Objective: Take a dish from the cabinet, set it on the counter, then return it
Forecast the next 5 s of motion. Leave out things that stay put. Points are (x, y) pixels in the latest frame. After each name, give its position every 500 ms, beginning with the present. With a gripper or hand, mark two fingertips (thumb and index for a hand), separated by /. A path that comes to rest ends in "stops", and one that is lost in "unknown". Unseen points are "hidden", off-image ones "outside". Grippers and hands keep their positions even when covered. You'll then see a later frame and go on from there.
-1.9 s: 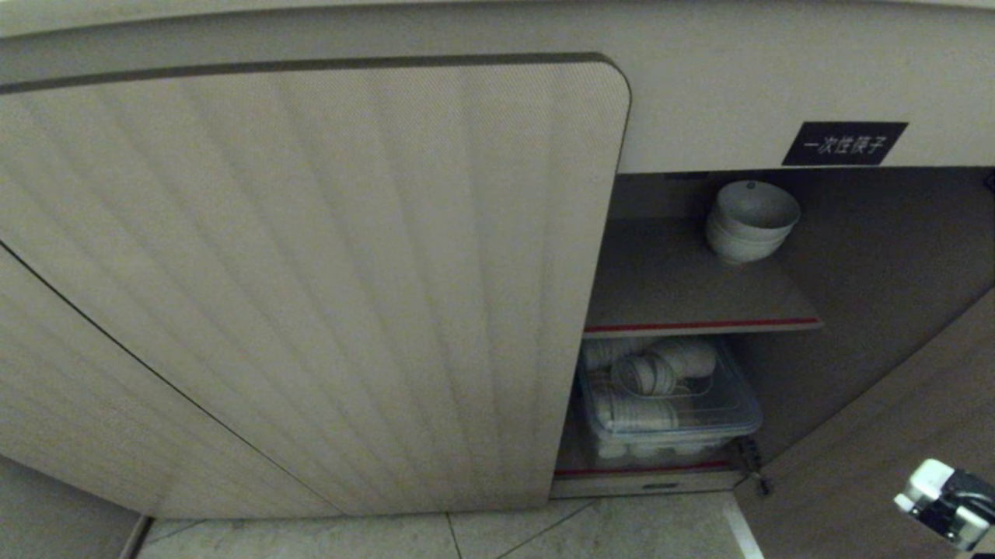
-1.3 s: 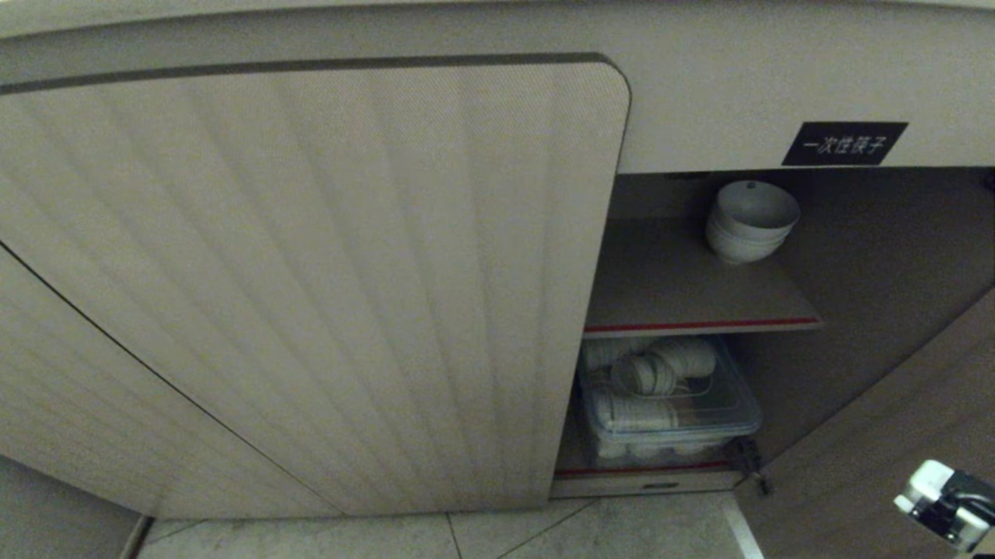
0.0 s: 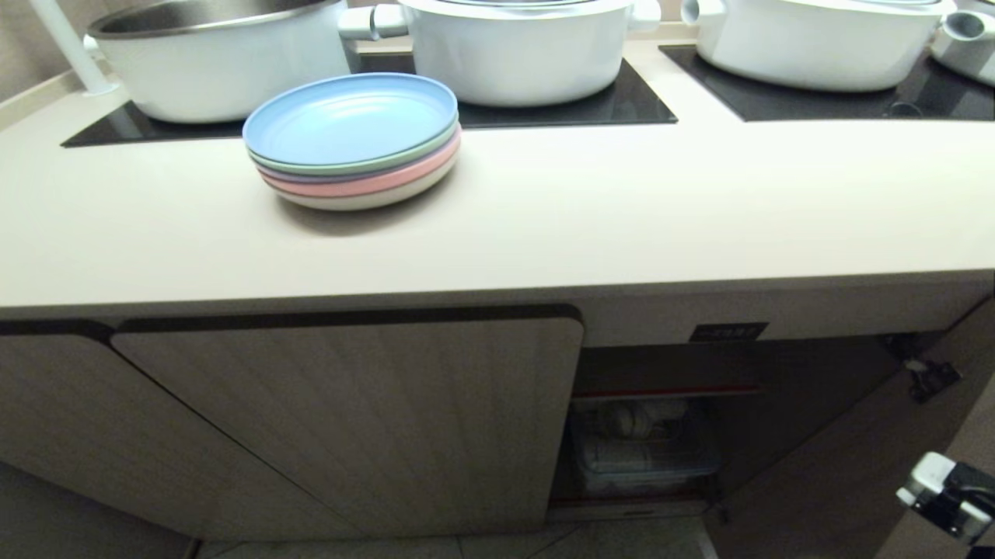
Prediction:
white bowl: hidden hidden hidden hidden hidden hidden hidden (816, 557) (791, 539) (750, 471) (717, 378)
human hand: outside outside outside (993, 342)/(990, 329) (991, 356)/(982, 336) (989, 370)/(973, 343) (989, 370)/(973, 343) (989, 370)/(973, 343) (989, 370)/(973, 343) outside (989, 370)/(975, 345)
robot's right gripper: outside outside outside outside outside outside outside outside (823, 538)/(828, 533) (773, 459)/(779, 457) (744, 368)/(750, 368)

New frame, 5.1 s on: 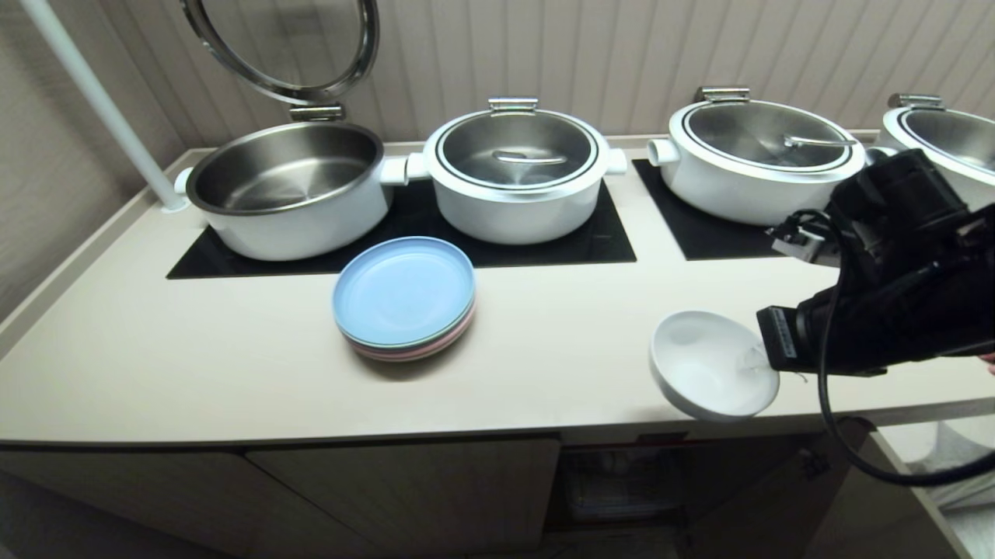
white bowl: (714, 365) (702, 357) (692, 356) (684, 354) (676, 342) stops
robot's right gripper: (743, 361)/(749, 361) (732, 355)/(738, 356) (723, 357)/(729, 358) (715, 358)/(721, 359) (707, 347)/(713, 348) (705, 346)/(710, 347) (705, 346)/(711, 347) (691, 342)/(723, 349) (678, 336)/(735, 349) (676, 328)/(744, 344) (685, 327)/(759, 344)

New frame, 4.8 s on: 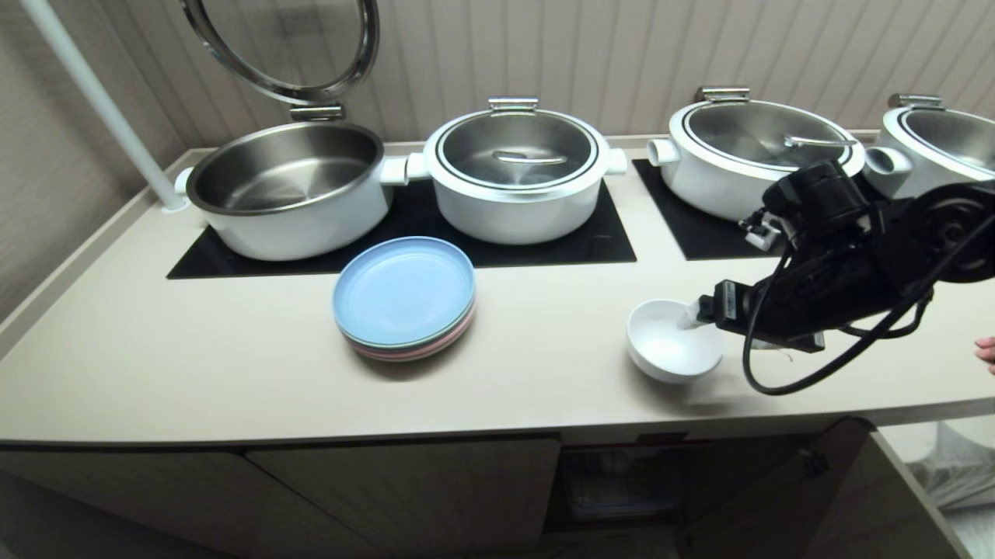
robot's right gripper: (680, 326)/(752, 342) (702, 332)/(759, 344) (747, 339)/(749, 339) (791, 353)/(794, 353) (864, 372)/(868, 372) (966, 413)/(971, 413) outside outside outside outside outside

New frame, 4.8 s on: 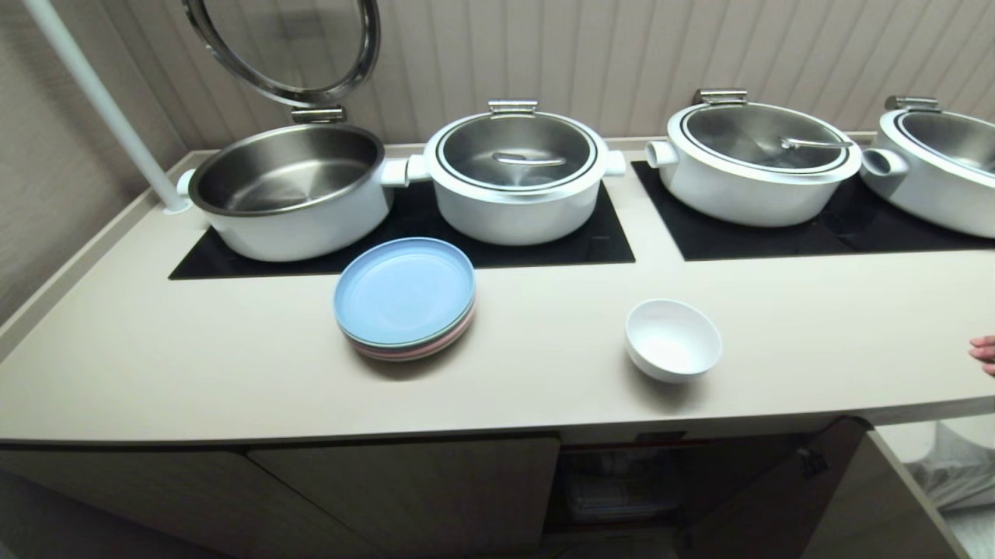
robot's right gripper: outside outside outside outside outside outside outside (904, 302)/(907, 302) (801, 282)/(803, 281) (761, 283)/(763, 283) (732, 308)/(734, 308)

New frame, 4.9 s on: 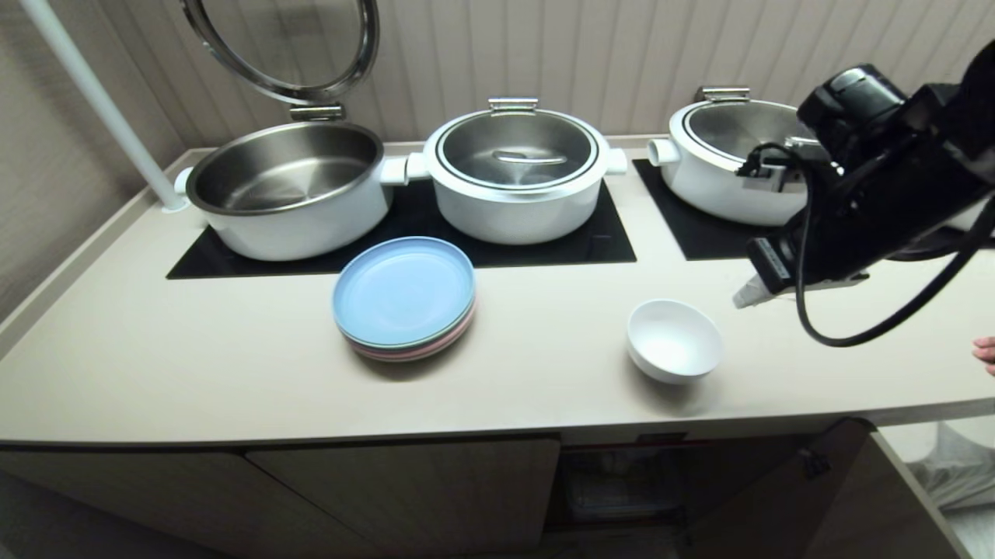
robot's right gripper: (741, 301)/(744, 300) (721, 320)/(728, 319) (700, 327)/(743, 318) (687, 342)/(743, 328) (666, 356)/(726, 338) (655, 357)/(715, 338) (655, 353)/(717, 335) (657, 350)/(716, 337) (674, 339)/(693, 335) (677, 338)/(692, 335) (684, 337)/(695, 336)

